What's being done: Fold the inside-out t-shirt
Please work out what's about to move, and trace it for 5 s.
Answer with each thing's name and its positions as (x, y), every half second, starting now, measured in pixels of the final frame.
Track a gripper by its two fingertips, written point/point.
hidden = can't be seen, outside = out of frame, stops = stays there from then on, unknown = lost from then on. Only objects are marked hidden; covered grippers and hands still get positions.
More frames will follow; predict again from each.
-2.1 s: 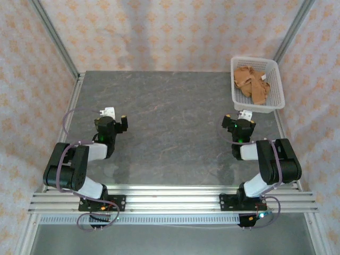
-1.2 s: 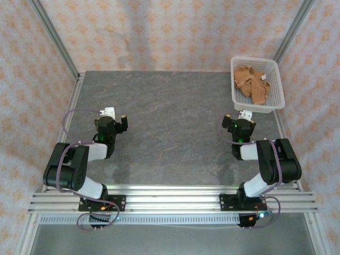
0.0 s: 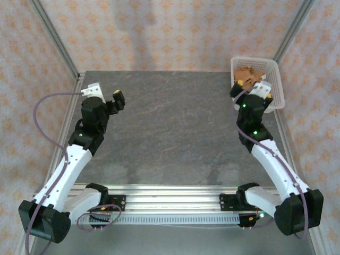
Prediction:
orange-brown t-shirt: (252, 84) (252, 84) (252, 84) (249, 80) (245, 62) (228, 59) (206, 74) (183, 89) (190, 113) stops
robot's left gripper: (96, 97)/(117, 92) (96, 118)/(114, 108) (121, 119)/(135, 112) (131, 119)/(145, 113) (114, 118)/(129, 112) (110, 121)/(127, 115) (121, 121)/(136, 115) (128, 121)/(142, 116) (151, 134)/(167, 133) (170, 137)/(180, 136) (181, 129)/(181, 129)
robot's right gripper: (242, 83)/(263, 92) (241, 69)/(254, 83) (247, 74)/(252, 87) (249, 79)/(249, 79) (255, 38)/(255, 38) (242, 6)/(242, 6) (206, 71)/(206, 71) (191, 70)/(191, 70) (201, 74)/(207, 87) (213, 96)/(223, 105) (204, 116)/(215, 121)

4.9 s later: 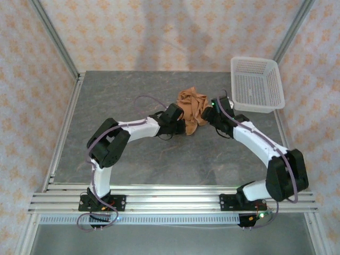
orange-brown t-shirt: (191, 110) (187, 108) (171, 100) (170, 118) (168, 133) (168, 133) (168, 129) (166, 114) (158, 103) (163, 110) (169, 116)
robot's left gripper: (183, 129)/(184, 129) (168, 116)/(168, 116) (114, 87)/(114, 86) (122, 100)/(122, 100) (131, 117)/(131, 117) (131, 117)/(131, 117) (127, 118)/(127, 117) (106, 96)/(107, 96) (74, 81)/(74, 80) (117, 96)/(117, 96) (122, 102)/(123, 102)
robot's right gripper: (207, 114)/(217, 120) (205, 105)/(205, 105) (228, 80)/(228, 80) (216, 94)/(220, 96) (180, 133)/(191, 133) (177, 145)/(187, 143) (184, 140)/(184, 140) (229, 92)/(229, 92) (233, 83)/(233, 83) (213, 96)/(220, 98) (180, 141)/(190, 141)

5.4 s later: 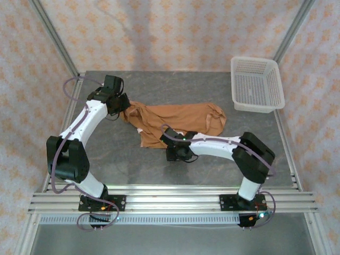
orange-brown t-shirt: (173, 121) (169, 116) (164, 111) (161, 110) (158, 116) (155, 121) (161, 127) (167, 133) (169, 134) (170, 134) (166, 124)
robot's left gripper: (123, 106)/(124, 106) (122, 104)/(123, 104) (96, 69)/(96, 69) (65, 64)/(65, 64) (124, 45)/(129, 43) (116, 84)/(128, 79) (117, 135)/(128, 130) (137, 110)/(147, 107) (118, 107)/(126, 103) (121, 110)/(126, 107) (115, 95)/(121, 92)
robot's right gripper: (171, 156)/(180, 155) (176, 144)/(176, 144) (218, 77)/(218, 77) (230, 76)/(230, 76) (217, 74)/(219, 75) (198, 92)/(208, 94) (192, 109)/(199, 111) (202, 143)/(209, 145) (198, 126)/(203, 128) (197, 133)/(202, 134) (192, 128)/(197, 130)

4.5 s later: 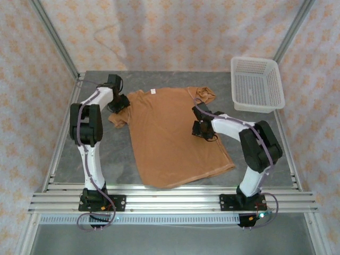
orange-brown t-shirt: (170, 134) (166, 124) (166, 124) (166, 120) (166, 116) stops
robot's left gripper: (121, 111)/(126, 107) (115, 95)/(121, 92) (132, 112)/(141, 109) (137, 120)/(145, 118) (134, 125)/(143, 123) (136, 120)/(146, 117) (144, 123)/(154, 121) (144, 122)/(154, 121) (157, 127)/(167, 128) (179, 140)/(191, 150) (190, 138)/(200, 149)
robot's right gripper: (196, 133)/(202, 134) (192, 128)/(197, 130) (196, 132)/(202, 134) (196, 124)/(201, 126) (201, 128)/(207, 130) (215, 146)/(220, 148) (213, 149)/(218, 152) (216, 151)/(217, 151) (218, 144)/(218, 144) (218, 139)/(218, 139) (219, 137)/(219, 137)

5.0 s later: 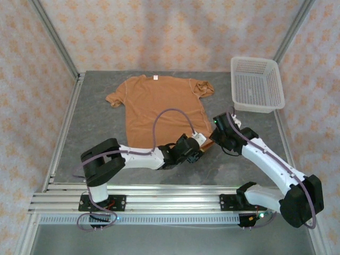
orange-brown t-shirt: (166, 115) (166, 115) (167, 114) (168, 114) (175, 114) (177, 114) (177, 114) (181, 112) (175, 113) (168, 119) (179, 115)
robot's left gripper: (190, 138)/(200, 149) (177, 134)/(184, 140) (158, 135)/(165, 138) (160, 141)/(160, 141) (200, 132)/(200, 132) (206, 125)/(206, 125) (205, 121)/(206, 121) (211, 110)/(211, 110) (208, 96)/(209, 96) (167, 87)/(167, 87) (143, 97)/(143, 97)
robot's right gripper: (219, 137)/(219, 137) (224, 135)/(224, 135) (227, 134)/(227, 134) (226, 134)/(226, 134) (229, 127)/(231, 129) (214, 148)/(214, 148) (201, 136)/(201, 136) (182, 99)/(186, 107) (169, 98)/(173, 105) (177, 111)/(177, 111) (197, 92)/(197, 92)

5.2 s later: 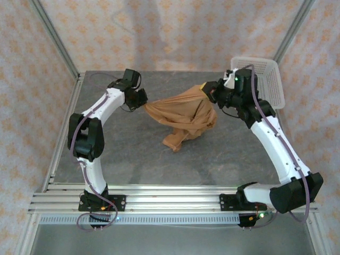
orange-brown t-shirt: (185, 113) (196, 120) (196, 120) (195, 120) (184, 116) (175, 122) (178, 120) (182, 107) (180, 109) (180, 125) (178, 126)
robot's left gripper: (143, 103)/(143, 103) (154, 101)/(162, 99) (181, 112)/(194, 117) (200, 105)/(202, 106) (188, 89)/(188, 89) (186, 93)/(186, 93) (184, 92)/(184, 92) (166, 80)/(166, 80) (155, 88)/(155, 88) (166, 107)/(166, 106) (166, 106)/(167, 105)
robot's right gripper: (201, 88)/(202, 88) (200, 93)/(200, 93) (199, 94)/(199, 94) (199, 94)/(199, 95) (196, 105)/(202, 113) (189, 116)/(199, 124) (187, 120)/(197, 126) (208, 103)/(208, 103) (218, 96)/(218, 96) (207, 113)/(213, 119) (176, 121)/(184, 122)

